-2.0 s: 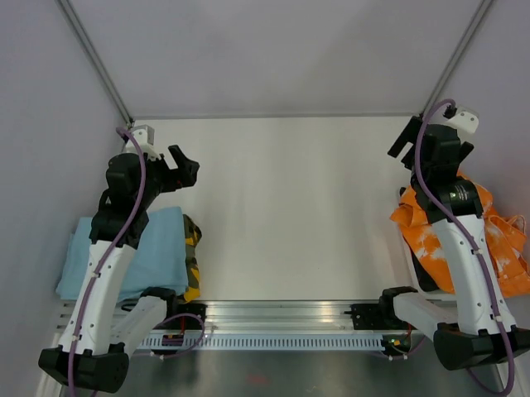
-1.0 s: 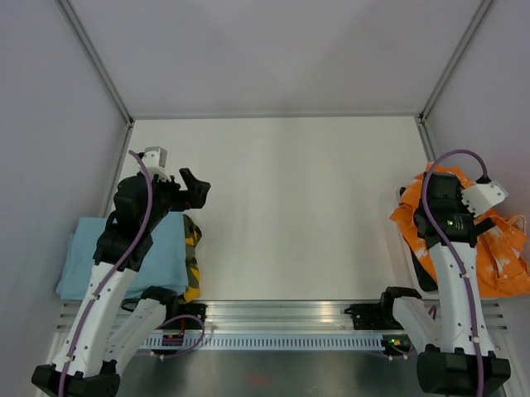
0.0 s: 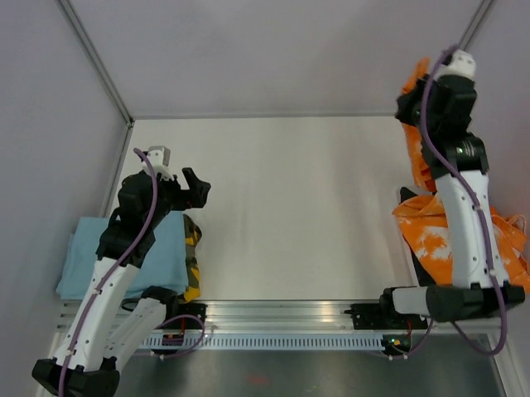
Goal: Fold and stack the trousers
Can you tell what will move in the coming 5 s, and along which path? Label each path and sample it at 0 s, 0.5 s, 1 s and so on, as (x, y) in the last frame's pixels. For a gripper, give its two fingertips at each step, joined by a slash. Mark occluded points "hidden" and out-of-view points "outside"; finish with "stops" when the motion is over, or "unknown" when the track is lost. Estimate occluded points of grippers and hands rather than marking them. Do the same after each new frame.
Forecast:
orange and white tie-dye trousers: (454, 218) (410, 203) (383, 229) (383, 230) (383, 230) (383, 230) (372, 224) (340, 205) (294, 200) (267, 199) (267, 199)
robot's left gripper: (181, 184)/(208, 184) (177, 182)/(205, 180) (178, 184)/(205, 179) (249, 183)/(269, 184) (336, 217)/(354, 225) (343, 207)/(360, 213) (355, 212)/(356, 212) (308, 160)/(308, 160) (223, 158)/(223, 158) (202, 171)/(202, 171) (202, 171)/(202, 171)
robot's right gripper: (400, 99)/(400, 99) (259, 73)/(259, 73) (214, 157)/(236, 148) (437, 120)/(468, 140) (445, 192)/(466, 219) (434, 190)/(455, 216) (435, 190)/(456, 216) (438, 193)/(457, 213) (406, 179)/(426, 195) (314, 179)/(339, 185) (327, 154)/(353, 164)

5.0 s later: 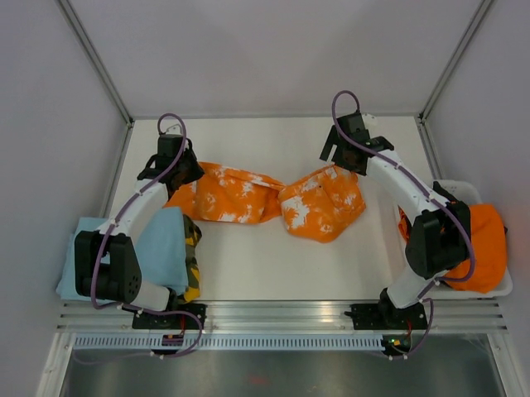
orange and white tie-dye trousers: (267, 199) (267, 199) (253, 181) (259, 146) (250, 167) (259, 185) (266, 188) stops
robot's left gripper: (202, 171)/(202, 171) (201, 171)/(201, 171) (197, 162)/(197, 162) (141, 95)/(141, 95) (148, 117)/(148, 117) (153, 140)/(173, 131) (218, 158)/(242, 160) (204, 194)/(222, 197) (208, 193)/(216, 195) (205, 190)/(205, 190) (173, 151)/(173, 151)
robot's right gripper: (326, 158)/(351, 168) (330, 169)/(352, 177) (339, 158)/(339, 158) (366, 96)/(366, 96) (376, 170)/(376, 170) (366, 175)/(391, 183) (345, 134)/(370, 141) (335, 155)/(358, 162) (336, 154)/(359, 161) (335, 155)/(357, 162) (322, 156)/(341, 161)

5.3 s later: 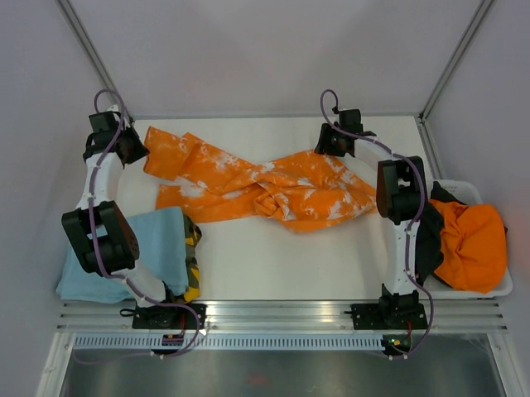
orange and white tie-dye trousers: (263, 184) (268, 177) (280, 166) (285, 158) (276, 156) (294, 169) stops
robot's left gripper: (149, 151)/(149, 151) (139, 134)/(139, 134) (142, 129)/(142, 129) (133, 122)/(133, 122) (94, 121)/(94, 121) (122, 177)/(131, 157) (133, 197)/(146, 175) (131, 202)/(136, 180) (131, 192)/(134, 174) (134, 184)/(135, 182) (132, 185)/(132, 185)
robot's right gripper: (315, 152)/(327, 153) (344, 141)/(344, 141) (384, 112)/(384, 112) (383, 120)/(383, 120) (385, 113)/(385, 113) (386, 112)/(386, 112) (380, 118)/(380, 118) (378, 124)/(378, 124) (379, 128)/(379, 128) stops

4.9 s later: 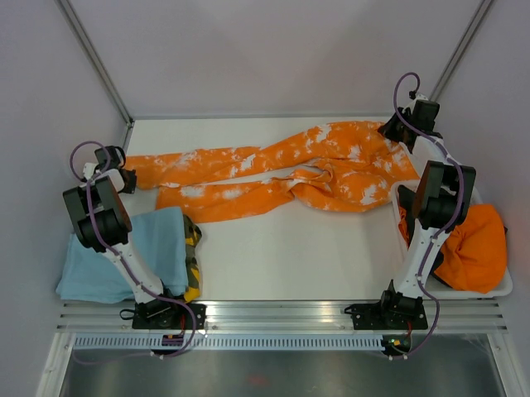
robot's left gripper: (134, 184)/(134, 184) (101, 169)/(101, 169) (114, 167)/(114, 167) (122, 168)/(122, 168) (100, 168)/(100, 168) (113, 188)/(113, 188) (113, 184)/(113, 184) (109, 176)/(109, 176) (112, 172)/(112, 172) (114, 156)/(114, 156) (122, 155)/(122, 155)
robot's right gripper: (380, 131)/(380, 131) (381, 131)/(381, 131) (382, 127)/(382, 127) (382, 125)/(382, 125) (388, 128)/(388, 128) (381, 116)/(390, 121) (297, 111)/(314, 104) (255, 157)/(276, 158) (258, 152)/(278, 155) (275, 131)/(292, 139) (287, 127)/(295, 132)

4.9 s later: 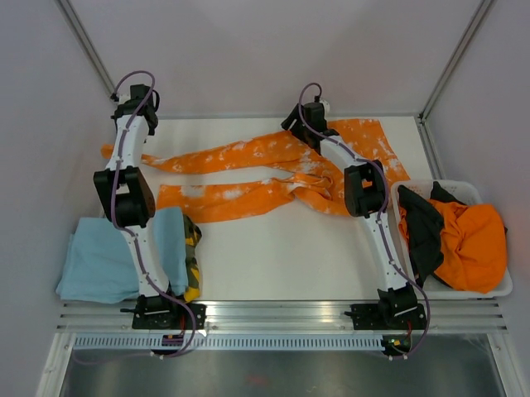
orange and white tie-dye trousers: (296, 171) (300, 172) (297, 172) (288, 172) (283, 172) (281, 172) (278, 171) (277, 179) (276, 178) (277, 176) (279, 175)
robot's left gripper: (119, 151)/(119, 151) (127, 152)/(127, 152) (110, 141)/(110, 141) (115, 169)/(115, 169) (128, 166)/(128, 166) (119, 140)/(119, 140) (105, 162)/(105, 162) (113, 175)/(113, 175) (131, 169)/(131, 169) (136, 159)/(141, 145) (137, 143)/(158, 127)
robot's right gripper: (283, 125)/(296, 134) (293, 131)/(293, 131) (299, 127)/(299, 127) (311, 120)/(311, 120) (292, 121)/(292, 121) (292, 119)/(292, 119) (315, 108)/(315, 108) (303, 123)/(303, 123) (291, 119)/(293, 120) (303, 119)/(318, 127) (329, 129)/(348, 133)

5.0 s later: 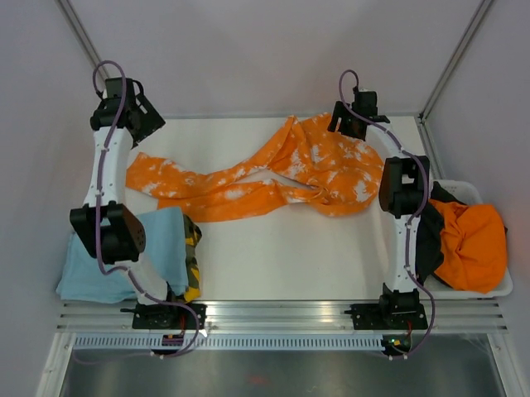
orange and white tie-dye trousers: (279, 175) (277, 175) (286, 177) (294, 179) (295, 179) (296, 179) stops
robot's left gripper: (137, 143)/(158, 127) (127, 165)/(152, 151) (133, 179)/(156, 165) (153, 183)/(169, 169) (167, 173)/(179, 164) (178, 172)/(189, 163) (178, 171)/(190, 162) (178, 170)/(190, 161) (174, 170)/(186, 161) (173, 170)/(184, 161) (179, 171)/(190, 162)
robot's right gripper: (329, 129)/(348, 133) (336, 143)/(351, 143) (361, 150)/(361, 150) (391, 162)/(397, 164) (333, 136)/(349, 138) (291, 156)/(303, 162) (287, 152)/(296, 159) (293, 153)/(303, 161) (295, 143)/(295, 143) (282, 134)/(294, 140) (275, 147)/(284, 152)

